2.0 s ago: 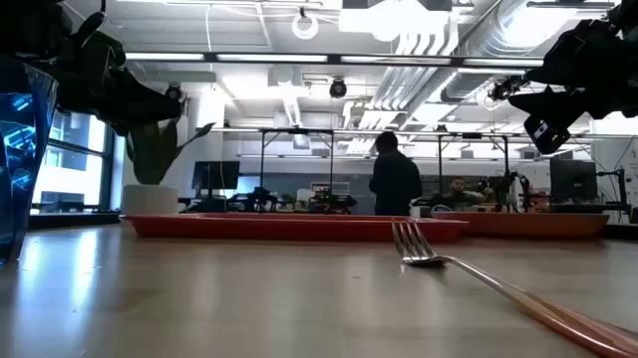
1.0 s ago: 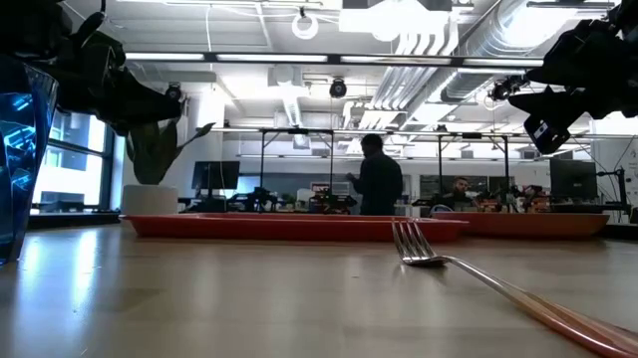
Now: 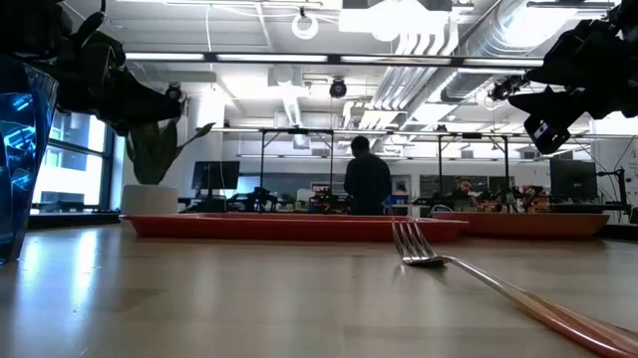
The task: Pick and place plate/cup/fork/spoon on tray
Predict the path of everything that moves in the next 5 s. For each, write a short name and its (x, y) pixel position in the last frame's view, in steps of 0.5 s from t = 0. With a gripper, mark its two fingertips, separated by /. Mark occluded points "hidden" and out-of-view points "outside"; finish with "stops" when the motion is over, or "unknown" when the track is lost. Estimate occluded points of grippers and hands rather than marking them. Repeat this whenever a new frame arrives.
robot's left gripper: (181, 112)/(181, 107) (181, 112)/(181, 107) (181, 112)/(181, 107) (181, 112)/(181, 107) (181, 112)/(181, 107) (181, 111)/(181, 103) (183, 92)/(182, 82) (183, 92)/(182, 82) (183, 95)/(182, 85) (182, 101)/(182, 91) (182, 103)/(183, 93)
robot's right gripper: (528, 79)/(512, 101) (528, 79)/(512, 101) (528, 79)/(512, 101) (528, 79)/(512, 101) (528, 79)/(512, 101) (518, 74)/(508, 101) (500, 63)/(493, 88) outside outside/(526, 3) (540, 39)/(557, 59) (598, 69)/(628, 85)

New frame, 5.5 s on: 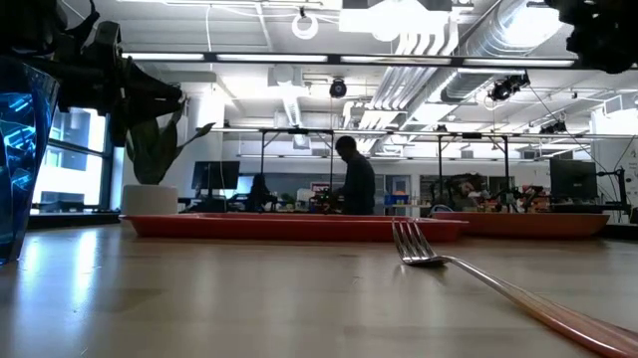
metal spoon: hidden hidden hidden hidden hidden hidden (612, 202) (521, 180) (435, 147) (401, 120) (408, 131)
robot's left gripper: (182, 106)/(183, 96) (182, 107)/(183, 97) (182, 107)/(182, 97) (182, 108)/(182, 98) (182, 108)/(182, 98) (181, 114)/(182, 104) stops
robot's right gripper: outside outside outside outside outside outside outside (499, 177)/(499, 177) (403, 149)/(403, 149) (391, 111)/(391, 111) (404, 134)/(404, 134)

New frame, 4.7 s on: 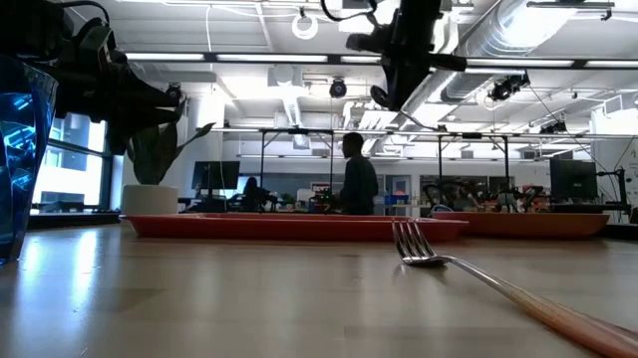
metal spoon: (401, 112) (408, 151) (405, 186) (405, 207) (407, 216) (408, 219) stops
robot's left gripper: (180, 116)/(179, 106) (180, 116)/(179, 106) (180, 116)/(179, 106) (178, 122)/(178, 112) (178, 122)/(178, 113) (178, 123)/(179, 113) (178, 123)/(179, 114) (178, 123)/(179, 114) (178, 123)/(179, 114) (179, 123)/(179, 113) (178, 102)/(177, 91)
robot's right gripper: (393, 112)/(393, 112) (407, 156)/(407, 156) (397, 187)/(397, 187) (399, 212)/(399, 212) (403, 219)/(403, 219) (402, 228)/(402, 228) (402, 228)/(404, 228) (402, 228)/(404, 228) (401, 227)/(404, 228) (397, 227)/(408, 229) (392, 201)/(402, 204)

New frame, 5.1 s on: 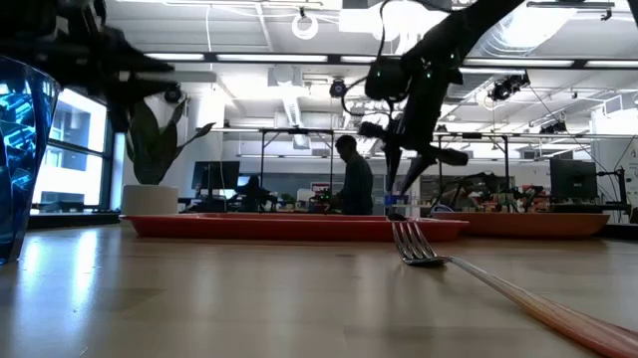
blue faceted cup: (18, 157) (18, 157) (18, 157) (18, 157) (18, 157) (18, 157) (18, 157) (18, 157) (18, 157) (18, 157) (47, 148)
robot's left gripper: (177, 82)/(175, 70) outside outside outside outside (104, 13)/outside (47, 36)/(22, 16) (29, 74)/(3, 60) (23, 100)/outside (20, 134)/outside (21, 139)/(19, 138)
robot's right gripper: (388, 192)/(398, 196) (352, 126)/(361, 133) (328, 68)/(335, 79) (322, 58)/(329, 69) (321, 56)/(327, 68) stops

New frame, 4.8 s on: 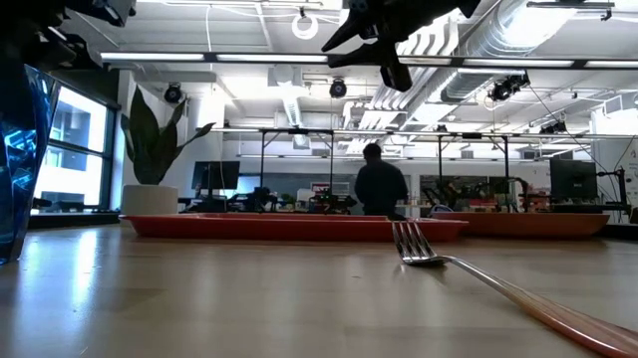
blue faceted cup: (18, 157) (92, 134) (165, 110) (201, 132) (218, 137) (241, 145) (245, 174) stops
robot's left gripper: (11, 140)/(6, 139) (69, 125)/(69, 125) (166, 104)/(166, 104) (193, 120)/(193, 120) (209, 118)/(209, 118) (236, 127)/(236, 127) (235, 160)/(235, 160) (225, 163)/(225, 163) (224, 163)/(224, 163) (247, 147)/(247, 147) (242, 153)/(242, 153)
robot's right gripper: (323, 52)/(328, 65) (322, 49)/(327, 62) (311, 28)/(315, 42) (303, 8)/(306, 23) (306, 24)/(310, 37) stops

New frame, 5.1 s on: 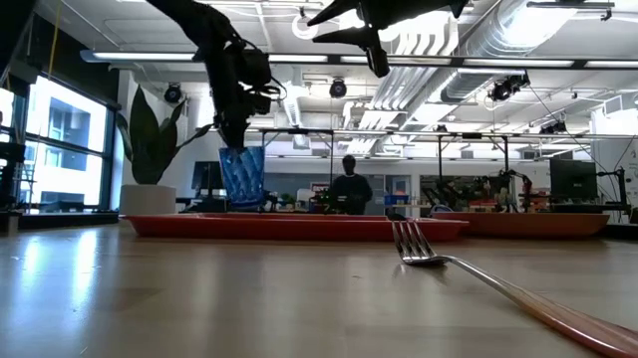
blue faceted cup: (243, 176) (232, 191) stops
robot's left gripper: (241, 157)/(241, 157) (232, 173)/(232, 173) (231, 175)/(231, 175) (230, 175)/(231, 175) (228, 167)/(230, 168) (236, 132)/(239, 132) (250, 97)/(252, 93) (260, 77)/(259, 69) (260, 60)/(257, 49) (270, 49)/(268, 36) (281, 42)/(281, 29)
robot's right gripper: (307, 27)/(311, 40) (308, 30)/(312, 43) (308, 30)/(312, 43) (308, 30)/(312, 43) (308, 30)/(312, 43) (317, 47)/(322, 59) (381, 103)/(390, 113) (466, 133)/(477, 137) (505, 136)/(515, 137) (520, 142)/(528, 141) (534, 191)/(538, 187)

